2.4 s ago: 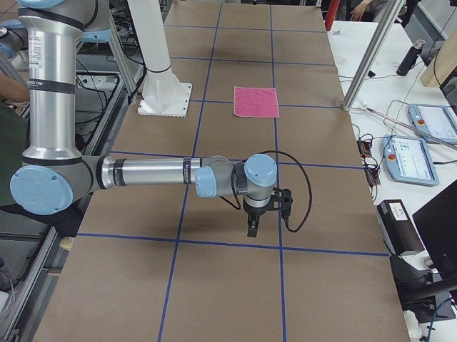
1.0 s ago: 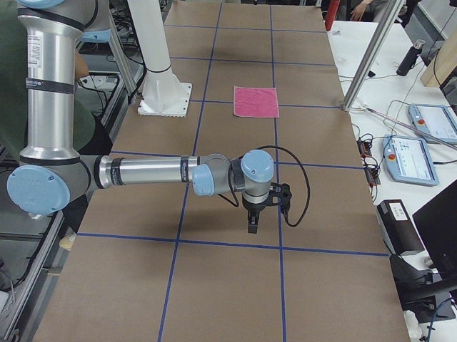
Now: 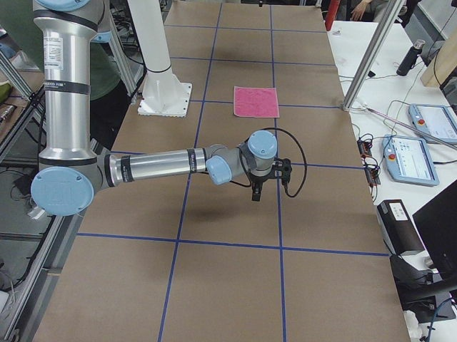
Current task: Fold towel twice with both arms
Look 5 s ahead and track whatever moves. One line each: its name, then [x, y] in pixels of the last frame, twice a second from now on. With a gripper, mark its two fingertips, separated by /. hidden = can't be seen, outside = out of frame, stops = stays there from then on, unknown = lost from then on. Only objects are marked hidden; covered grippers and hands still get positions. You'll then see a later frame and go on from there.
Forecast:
robot's left gripper: [261, 3]/[259, 7] [265, 8]/[264, 12] [267, 20]/[268, 24] [267, 27]/[269, 31] [265, 31]/[268, 35] [265, 32]/[268, 36] [264, 33]/[268, 36] [264, 33]/[268, 37] [264, 33]/[268, 37] [264, 34]/[268, 38] [263, 47]/[269, 52]
robot's right gripper: [257, 176]/[256, 197] [263, 141]/[257, 159] [259, 113]/[250, 127] [251, 100]/[241, 112] [247, 100]/[237, 110] [244, 105]/[235, 114] [241, 107]/[233, 114] [239, 109]/[233, 115] [237, 112]/[235, 113] stops

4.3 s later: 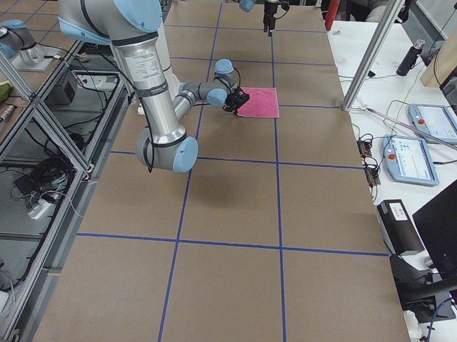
robot's left gripper: [264, 33]/[268, 37] [265, 42]/[270, 46] [254, 61]/[260, 66] [237, 76]/[245, 80] [232, 80]/[240, 84] [232, 83]/[239, 87] [233, 86]/[238, 89] [232, 87]/[237, 90] stops

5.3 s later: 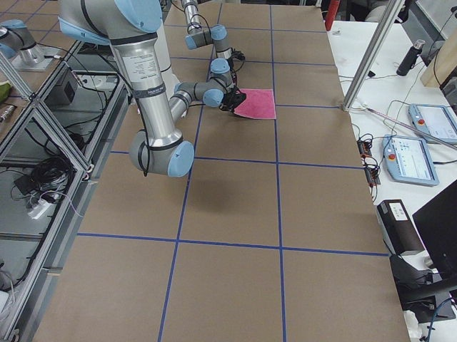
robot's left gripper: [232, 89]/[232, 89] [229, 88]/[229, 88] [227, 88]/[227, 88] [226, 88]/[226, 88] [231, 86]/[232, 86] [247, 84]/[247, 84] [256, 85]/[256, 85] [260, 85]/[260, 85] [262, 85]/[263, 85] stops
robot's right gripper: [233, 111]/[233, 111] [231, 111]/[231, 111] [226, 109]/[226, 109] [224, 109]/[224, 110] [229, 109]/[229, 109] [243, 110]/[243, 110] [253, 112]/[253, 112] [259, 112]/[259, 113] [261, 113]/[261, 113] stops

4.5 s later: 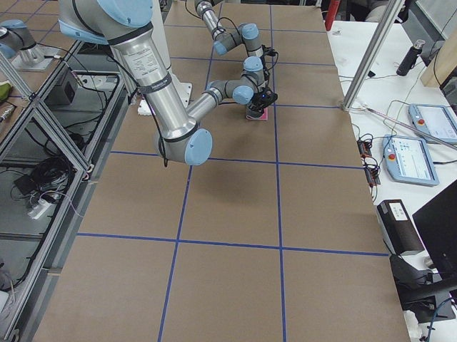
robot's left gripper: [264, 87]/[264, 87] [264, 87]/[264, 87] [263, 86]/[267, 87] [261, 82]/[271, 85] [259, 82]/[269, 85] [252, 86]/[261, 89] stops
robot's right gripper: [262, 112]/[262, 112] [264, 112]/[264, 112] [265, 112]/[264, 113] [270, 106]/[260, 113] [271, 102]/[258, 112] [271, 103]/[258, 113] [270, 104]/[258, 114] [264, 105]/[251, 114] [254, 108]/[241, 116] [252, 111]/[241, 117] [250, 113]/[244, 116]

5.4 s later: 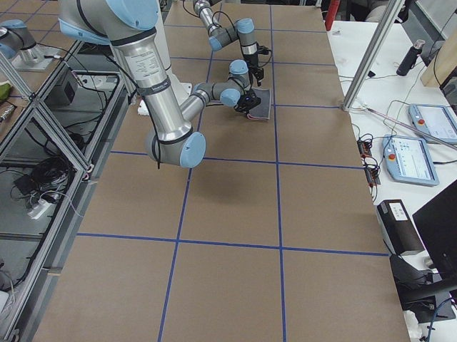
pink and grey towel: [258, 104] [253, 105] [243, 104] [233, 103] [228, 102] [228, 102] [228, 102] [228, 102] [228, 101] [235, 101] [243, 100]
robot's left gripper: [251, 84]/[258, 86] [250, 82]/[257, 84] [248, 81]/[255, 82] [246, 82]/[253, 84] [238, 86]/[244, 88] [237, 88]/[242, 91] [238, 89]/[242, 91] [238, 90]/[242, 92] [240, 91]/[240, 91] [245, 90]/[245, 90] [260, 91]/[260, 91]
robot's right gripper: [247, 113]/[247, 114] [242, 108]/[242, 108] [222, 98]/[222, 98] [216, 91]/[212, 92] [229, 85]/[215, 93] [232, 87]/[218, 95] [233, 88]/[218, 96] [232, 88]/[218, 96] [232, 88]/[218, 96] [237, 87]/[222, 95] [245, 86]/[230, 94]

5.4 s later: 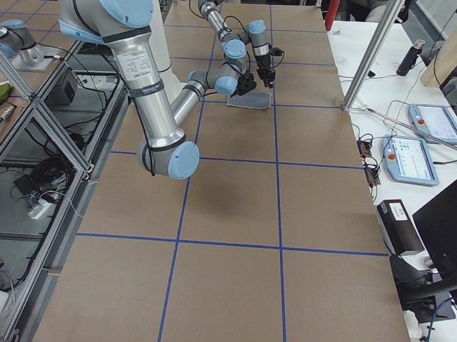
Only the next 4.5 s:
robot's left gripper: [267, 88]/[270, 88] [255, 80]/[263, 82] [237, 84]/[244, 87] [227, 89]/[232, 92] [225, 91]/[229, 94] [230, 91]/[230, 91] stops
robot's right gripper: [247, 86]/[232, 95] [250, 88]/[235, 97] [256, 97]/[241, 107] stops

